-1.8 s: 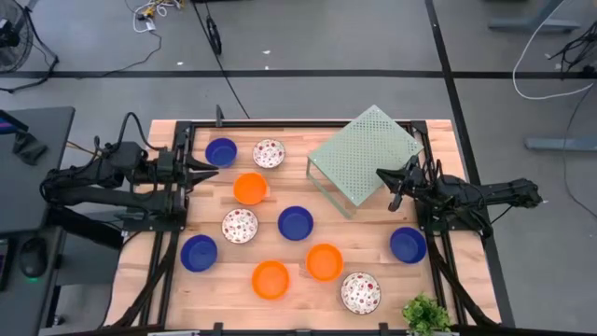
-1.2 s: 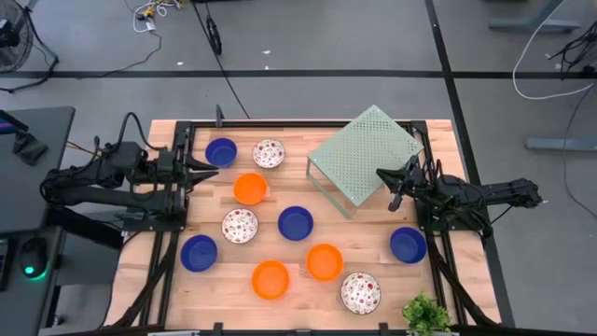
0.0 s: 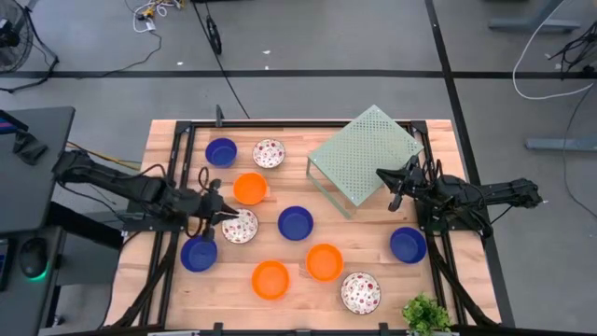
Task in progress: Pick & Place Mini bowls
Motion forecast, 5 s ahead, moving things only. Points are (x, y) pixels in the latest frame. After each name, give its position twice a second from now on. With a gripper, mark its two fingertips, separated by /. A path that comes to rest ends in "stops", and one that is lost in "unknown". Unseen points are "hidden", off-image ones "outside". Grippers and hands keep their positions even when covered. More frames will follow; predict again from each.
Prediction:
white floral bowl: (240, 226) (241, 225) (242, 224) (244, 225) (255, 223) (289, 190) (325, 156) (327, 159) (327, 161) (326, 165) (328, 168)
robot's left gripper: (238, 214)/(237, 217) (225, 243)/(224, 246) (238, 240)/(235, 250) (241, 235)/(240, 242) (251, 248)/(250, 249) (293, 198)/(293, 199) (323, 175)/(323, 176) (323, 175)/(323, 176) (324, 178)/(323, 179) (321, 182)/(321, 183) (322, 185)/(321, 188)
robot's right gripper: (376, 172)/(377, 170) (376, 171)/(377, 170) (376, 171)/(377, 170) (376, 172)/(377, 170) (376, 171)/(377, 170) (376, 172)/(377, 170) (376, 172)/(377, 170) (380, 170)/(381, 169) (355, 188)/(355, 183) (333, 189)/(332, 178) (330, 188)/(330, 186)

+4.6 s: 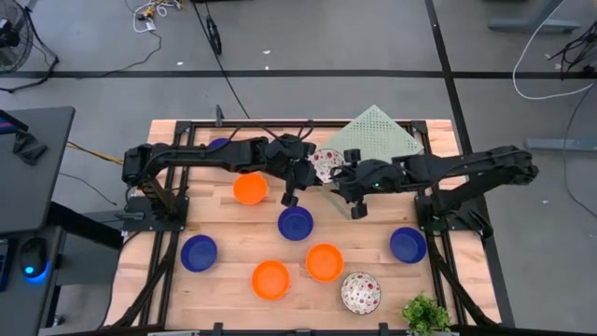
white floral bowl: (326, 166) (328, 169) (360, 132) (379, 115) stops
robot's left gripper: (321, 184)/(321, 185) (323, 183)/(322, 187) (305, 155)/(304, 168) (292, 170)/(292, 178) (282, 173)/(283, 180) (282, 174)/(283, 180) (282, 176)/(283, 182) (283, 195)/(283, 202) (275, 236)/(274, 243) stops
robot's right gripper: (331, 189)/(330, 179) (331, 186)/(331, 186) (355, 146)/(355, 146) (368, 127)/(368, 127) (364, 128)/(364, 128) (364, 129)/(365, 128) (362, 134)/(367, 127) (347, 176)/(350, 167) (371, 245)/(372, 243) (389, 253)/(393, 249) (389, 251)/(394, 246)

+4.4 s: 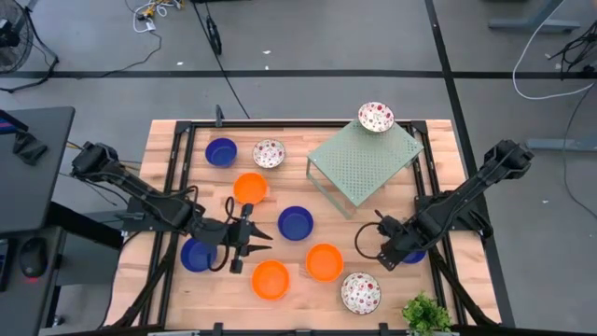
blue bowl: (408, 245) (404, 242) (400, 239) (367, 251) (340, 175) (341, 155) (342, 153) stops
robot's right gripper: (389, 252)/(392, 250) (389, 252)/(396, 246) (388, 255)/(389, 255) (371, 266)/(371, 266) (344, 192)/(344, 192) (344, 175)/(344, 175) (347, 173)/(347, 171) (346, 169)/(347, 163) (344, 175)/(347, 168) (325, 272)/(325, 269) (319, 294)/(317, 285)

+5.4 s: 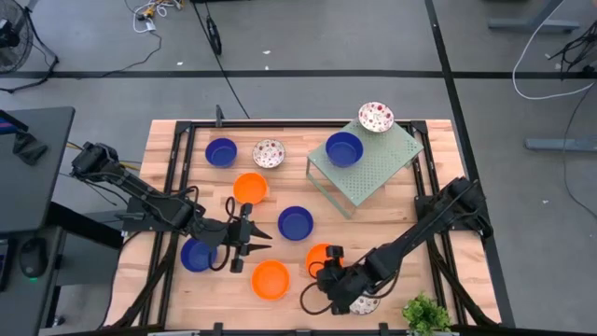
orange bowl: (325, 262) (325, 262) (327, 254) (332, 241) (372, 189) (383, 165) (382, 160) (382, 157) stops
robot's right gripper: (319, 288)/(318, 274) (321, 285)/(320, 276) (322, 280)/(322, 279) (323, 286)/(322, 286) (372, 199)/(372, 199) (375, 183)/(375, 182) (375, 175)/(375, 175) (375, 174)/(376, 172) (374, 168)/(377, 162) (344, 215)/(345, 211) (323, 290)/(323, 290)

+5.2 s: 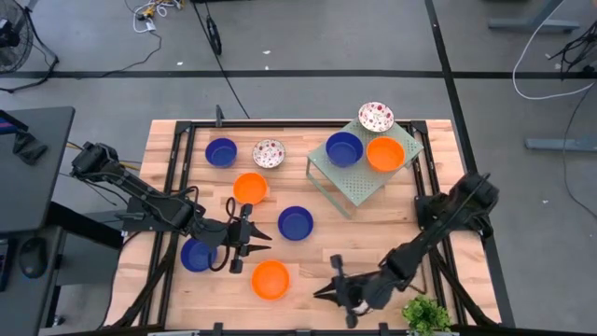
orange bowl: (250, 189) (250, 189) (250, 189) (249, 188) (247, 189) (256, 203) (268, 250) (272, 262) (273, 264) (278, 266) (299, 275)
robot's left gripper: (272, 239)/(271, 247) (262, 213)/(264, 220) (257, 202)/(260, 213) (251, 195)/(255, 204) (247, 198)/(249, 202) (259, 221)/(259, 222) (266, 272)/(266, 273) (265, 283)/(265, 284) (267, 282)/(267, 283) (271, 281)/(270, 283) (279, 276)/(272, 289)
robot's right gripper: (312, 296)/(312, 294) (305, 289)/(304, 283) (306, 288)/(305, 282) (307, 288)/(306, 282) (307, 288)/(306, 282) (307, 288)/(306, 281) (292, 295)/(289, 286) (286, 280)/(281, 265) (288, 283)/(284, 274) (290, 282)/(290, 281) (308, 297)/(308, 297)

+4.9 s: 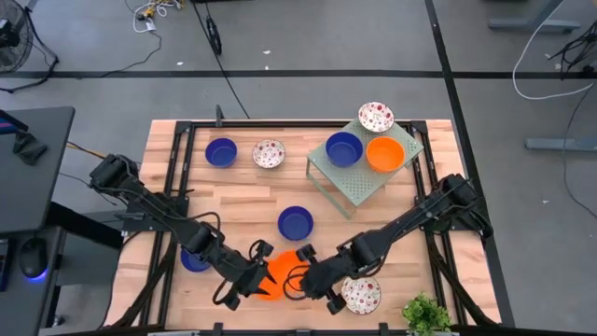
orange bowl: (291, 270) (335, 252) (378, 180) (393, 148) (387, 150) (383, 153) stops
robot's left gripper: (277, 282)/(270, 293) (278, 263)/(274, 275) (278, 262)/(274, 274) (277, 261)/(272, 273) (277, 261)/(273, 273) (277, 261)/(273, 273) (277, 261)/(272, 273) (277, 261)/(272, 273) (277, 261)/(272, 273) (281, 251)/(277, 263) (287, 236)/(284, 248)
robot's right gripper: (303, 290)/(303, 290) (343, 281)/(343, 281) (375, 186)/(375, 186) (380, 166)/(380, 165) (379, 165)/(379, 164) (377, 164)/(378, 161) (370, 174)/(374, 166) (360, 180)/(361, 176) (345, 291)/(344, 288) (359, 326)/(359, 317) (360, 318)/(359, 306)

